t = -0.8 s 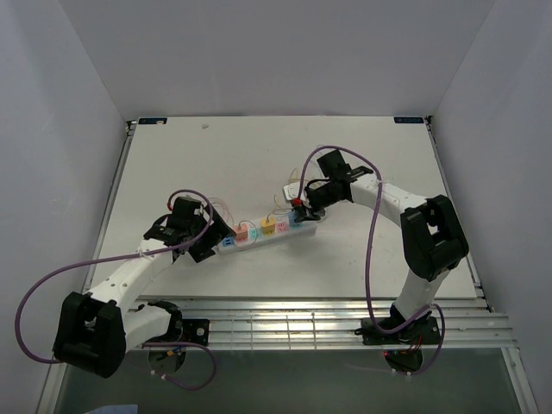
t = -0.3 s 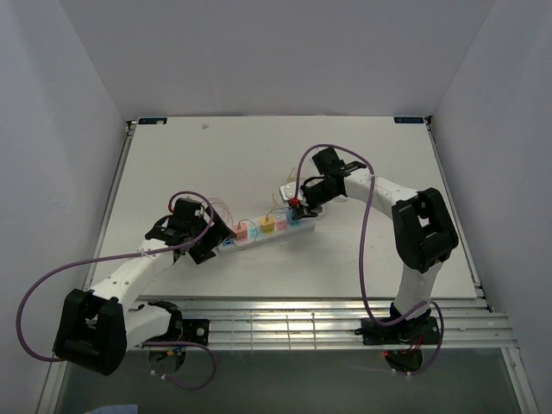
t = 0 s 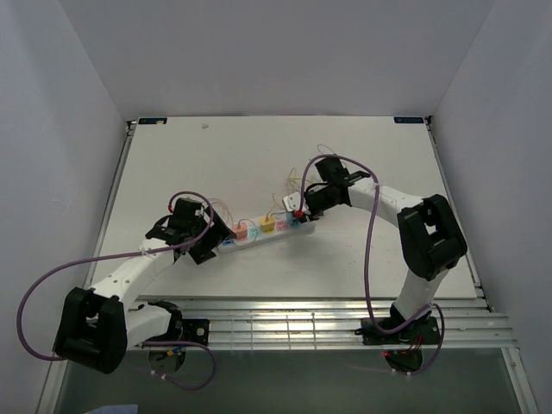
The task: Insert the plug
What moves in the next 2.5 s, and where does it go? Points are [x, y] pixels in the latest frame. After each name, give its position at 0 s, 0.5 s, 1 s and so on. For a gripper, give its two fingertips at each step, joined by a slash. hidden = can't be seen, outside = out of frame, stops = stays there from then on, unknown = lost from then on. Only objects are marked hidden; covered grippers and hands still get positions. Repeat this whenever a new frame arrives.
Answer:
robot's left gripper: [215, 253]/[234, 235] [215, 254]/[235, 236] [214, 251]/[234, 233] [212, 248]/[232, 231] [210, 239]/[231, 222] [210, 219]/[230, 203]
robot's right gripper: [293, 220]/[290, 212] [295, 217]/[292, 209] [292, 218]/[289, 210] [291, 216]/[288, 208] [291, 213]/[288, 205] [295, 207]/[290, 181]

